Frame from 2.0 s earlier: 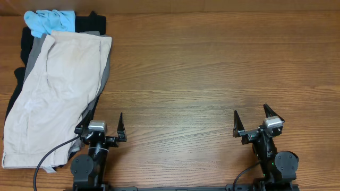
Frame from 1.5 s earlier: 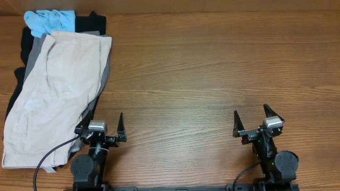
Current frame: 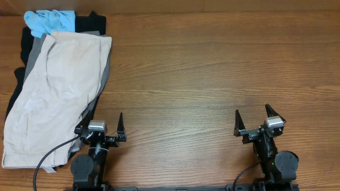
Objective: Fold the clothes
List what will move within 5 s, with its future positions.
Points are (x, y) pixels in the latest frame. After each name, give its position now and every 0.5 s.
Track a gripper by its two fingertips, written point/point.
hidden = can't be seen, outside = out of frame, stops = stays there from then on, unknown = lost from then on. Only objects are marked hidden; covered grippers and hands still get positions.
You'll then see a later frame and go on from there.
beige shorts: (56, 97) (56, 97) (56, 97) (56, 97) (56, 97) (56, 97) (56, 97) (56, 96) (56, 96) (56, 95) (69, 86)
robot's left gripper: (92, 111)/(121, 113) (88, 108)/(118, 110) (79, 105)/(113, 107) (64, 100)/(101, 99) (69, 75)/(103, 74) (90, 92)/(114, 91) (75, 105)/(97, 101) (75, 111)/(91, 108) (80, 103)/(93, 101) (90, 101)/(90, 101) (83, 59)/(83, 59)
robot's right gripper: (237, 111)/(265, 105) (239, 108)/(269, 103) (248, 105)/(281, 99) (265, 110)/(306, 102) (245, 80)/(276, 75) (212, 81)/(231, 83) (209, 85)/(224, 87) (211, 85)/(226, 88) (211, 85)/(226, 87) (212, 83)/(227, 86) (223, 75)/(237, 77)

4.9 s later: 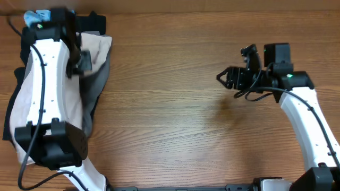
beige shorts: (55, 92) (126, 60) (207, 35) (197, 51) (206, 67) (217, 77) (219, 79) (216, 75) (212, 67) (207, 60) (196, 59)
robot's left gripper: (81, 74)/(81, 74) (127, 15)/(127, 15) (175, 2)/(175, 2) (191, 28)/(191, 28) (212, 46)/(212, 46) (184, 38)/(203, 46) (162, 40)/(178, 45) (171, 54)/(183, 58) (180, 53)/(180, 53) (181, 21)/(181, 21) (183, 9)/(184, 9)
robot's right gripper: (218, 78)/(231, 80) (243, 64)/(258, 69) (244, 69)/(259, 74) (243, 69)/(259, 74) (257, 63)/(273, 69) (280, 55)/(295, 65) (268, 57)/(283, 64) (261, 58)/(277, 65) (262, 57)/(277, 63) (262, 56)/(278, 63) (260, 59)/(276, 65)

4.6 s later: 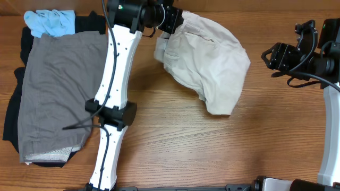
beige shorts: (206, 58) (194, 60) (182, 61) (170, 66) (159, 72) (157, 76) (158, 78) (165, 71) (172, 63) (192, 40) (213, 45)
robot's left gripper: (183, 20)/(183, 20) (178, 7)/(179, 7) (170, 19)/(170, 19) (166, 26)/(166, 26) (155, 27)/(156, 27) (156, 32)/(156, 32) (156, 32)/(156, 32) (152, 32)/(152, 32) (151, 15)/(151, 15) outside outside
robot's right gripper: (262, 56)/(278, 63) (257, 60)/(275, 66) (225, 57)/(241, 58) (219, 56)/(233, 63) (215, 47)/(224, 62) (218, 48)/(223, 66) (192, 53)/(201, 67) (195, 56)/(195, 56) (245, 49)/(245, 49) (301, 25)/(301, 25) outside

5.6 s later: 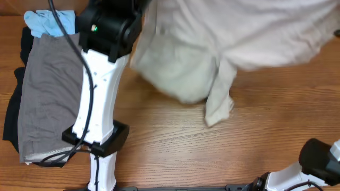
beige shorts: (223, 38) (240, 10) (212, 60) (208, 70) (207, 75) (200, 92) (196, 101) (194, 104) stops
robot's left gripper: outside outside (146, 32)/(146, 32) (162, 49)/(162, 49) (153, 71)/(153, 71) (159, 113)/(159, 113) (156, 142)/(164, 147) (153, 111)/(181, 121) (147, 67)/(174, 72) (147, 67)/(174, 75) (145, 69)/(172, 77)
robot's right gripper: outside outside (282, 57)/(282, 57) (278, 67)/(278, 67) (283, 74)/(283, 74) (267, 111)/(270, 113) (265, 100)/(278, 108) (265, 86)/(281, 96) (239, 46)/(257, 50) (224, 47)/(236, 51) (216, 57)/(225, 61)

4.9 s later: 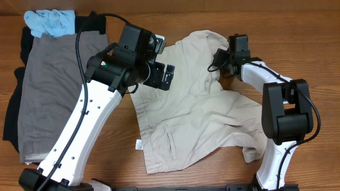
beige shorts: (193, 105) (193, 105) (198, 101) (209, 98) (209, 98) (203, 92) (197, 87) (192, 82) (188, 80) stops
robot's left gripper: (145, 69)/(172, 76) (145, 69)/(172, 77) (145, 69)/(172, 77) (146, 70)/(173, 77) (145, 68)/(167, 73) (156, 74)/(156, 74) (152, 58)/(152, 58) (128, 42)/(130, 42) (114, 12)/(136, 13) (127, 22)/(149, 24) (127, 80)/(148, 80)
robot's right gripper: (215, 57)/(224, 61) (220, 58)/(221, 58) (255, 42)/(256, 42) (281, 47)/(298, 57) (263, 47)/(279, 55) (265, 49)/(269, 52) (264, 53)/(269, 56) (260, 57)/(269, 62) (275, 51)/(290, 60) (289, 76)/(305, 87) (262, 112)/(277, 125)

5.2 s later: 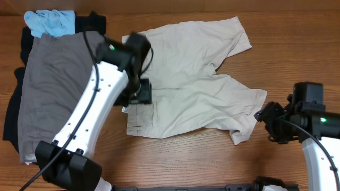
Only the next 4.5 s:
beige shorts: (188, 80) (188, 80) (188, 79) (188, 78) (189, 75) (189, 75) (187, 76) (187, 76) (192, 68) (194, 85)
robot's left gripper: (127, 105)/(146, 104) (130, 141)/(144, 134) (128, 138)/(141, 129) (132, 130)/(133, 129) (128, 108)/(129, 108) (128, 107)/(129, 106) (123, 108)/(124, 108) (119, 107)/(120, 107) (121, 94)/(121, 94) (116, 107)/(116, 107)
robot's right gripper: (255, 115)/(267, 129) (249, 114)/(260, 128) (248, 112)/(259, 125) (245, 119)/(255, 132) (235, 129)/(242, 142) (226, 123)/(228, 139) (226, 128)/(228, 139) (239, 131)/(239, 131) (277, 96)/(277, 97) (287, 107)/(287, 107)

